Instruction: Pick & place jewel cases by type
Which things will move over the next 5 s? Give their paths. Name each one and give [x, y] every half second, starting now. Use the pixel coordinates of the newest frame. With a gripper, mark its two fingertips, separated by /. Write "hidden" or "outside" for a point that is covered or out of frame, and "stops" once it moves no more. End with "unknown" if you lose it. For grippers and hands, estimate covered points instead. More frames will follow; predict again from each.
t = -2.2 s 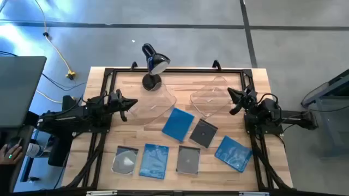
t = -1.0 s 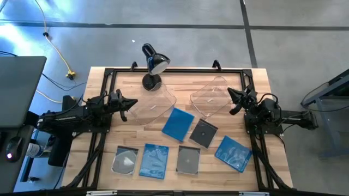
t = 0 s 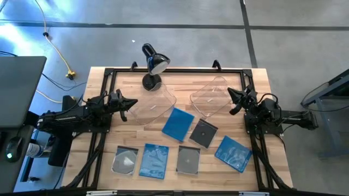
robot's left gripper: [138, 101]/[138, 101] [138, 101]/[138, 101] [138, 101]/[138, 101] [138, 101]/[138, 101] [138, 101]/[138, 101] [138, 101]/[138, 101] [137, 100]/[137, 100] [135, 98]/[135, 99] [132, 95]/[133, 99] [131, 88]/[132, 93] [129, 87]/[131, 91]
robot's right gripper: [228, 88]/[228, 88] [228, 88]/[228, 88] [228, 88]/[228, 88] [228, 88]/[228, 88] [228, 88]/[228, 88] [228, 88]/[228, 88] [235, 84]/[235, 84] [236, 83]/[236, 83] [233, 88]/[233, 88] [230, 86]/[230, 86] [229, 87]/[229, 87]

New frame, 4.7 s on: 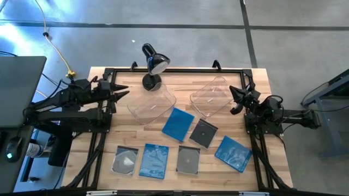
robot's left gripper: [130, 87]/[131, 91] [129, 87]/[131, 91] [129, 87]/[131, 91] [129, 87]/[131, 91] [129, 87]/[131, 91] [129, 87]/[131, 91] [129, 87]/[131, 91] [130, 87]/[131, 92] [129, 87]/[131, 92] [130, 87]/[131, 91] [133, 94]/[134, 98]
robot's right gripper: [230, 86]/[230, 86] [228, 89]/[228, 89] [227, 92]/[227, 92] [229, 87]/[229, 87] [229, 87]/[229, 87] [225, 93]/[228, 88] [219, 95]/[221, 91] [201, 111]/[201, 105] [192, 116]/[193, 111] [189, 124]/[189, 120] [188, 127]/[189, 122]

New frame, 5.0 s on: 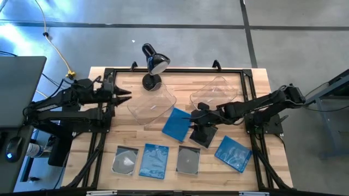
robot's left gripper: [133, 94]/[134, 98] [144, 104]/[144, 108] [145, 99]/[145, 103] [145, 98]/[145, 102] [145, 109]/[144, 113] [143, 111]/[142, 115] [141, 127]/[140, 129] [145, 130]/[142, 136] [143, 147]/[140, 154] [144, 161]/[141, 168] [143, 165]/[140, 172]
robot's right gripper: [188, 127]/[189, 122] [193, 126]/[195, 122] [221, 137]/[223, 134] [226, 144]/[229, 140] [223, 145]/[226, 142] [209, 149]/[212, 146] [186, 147]/[187, 143] [173, 141]/[173, 136] [167, 145]/[167, 138] [165, 147]/[166, 140] [162, 146]/[163, 138]

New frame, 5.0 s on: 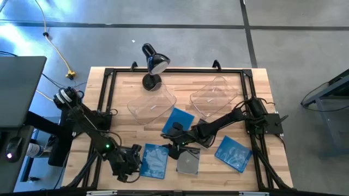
robot's left gripper: [143, 165]/[140, 172] [145, 168]/[141, 174] [141, 175]/[140, 177] [144, 173]/[142, 177] [145, 173]/[143, 177] [145, 175]/[143, 179] [142, 179]/[139, 183] stops
robot's right gripper: [162, 146]/[163, 138] [162, 144]/[164, 138] [161, 146]/[163, 140] [162, 150]/[163, 143] [160, 149]/[161, 142] [152, 153]/[153, 145] [160, 154]/[160, 146] [160, 148]/[161, 141] stops

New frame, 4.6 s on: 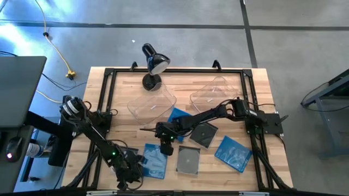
robot's left gripper: [142, 178]/[140, 182] [143, 177]/[140, 181] [144, 173]/[142, 177] [144, 173]/[142, 177] [143, 173]/[141, 177] [143, 173]/[141, 177] [144, 171]/[143, 175] [144, 172]/[142, 175] [143, 173]/[141, 177] stops
robot's right gripper: [161, 149]/[161, 142] [161, 150]/[162, 143] [160, 154]/[160, 148] [159, 154]/[160, 148] [157, 154]/[156, 147] [156, 156]/[155, 150] [157, 164]/[156, 158] [157, 161]/[156, 157] stops

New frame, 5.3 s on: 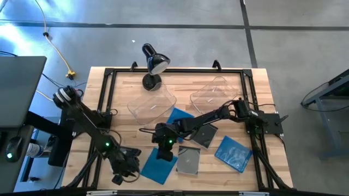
blue disc case: [159, 166] [154, 152] [171, 124] [212, 83] [211, 96] [212, 100] [213, 100] [210, 102] [209, 105] stops
robot's left gripper: [138, 173]/[136, 177] [133, 159]/[131, 164] [136, 151]/[134, 156] [139, 142]/[138, 147] [140, 134]/[139, 139] [140, 132]/[140, 137] [140, 132]/[140, 136] [140, 131]/[140, 136] [140, 131]/[140, 136] [140, 127]/[141, 132] [140, 130]/[140, 135]
robot's right gripper: [157, 158]/[157, 158] [154, 145]/[154, 144] [171, 117]/[171, 116] [210, 79]/[211, 78] [210, 91]/[211, 91] [210, 92]/[211, 91] [211, 91]/[212, 90] [209, 92]/[212, 90] [212, 98]/[216, 96] [210, 90]/[214, 87] [194, 105]/[196, 100]

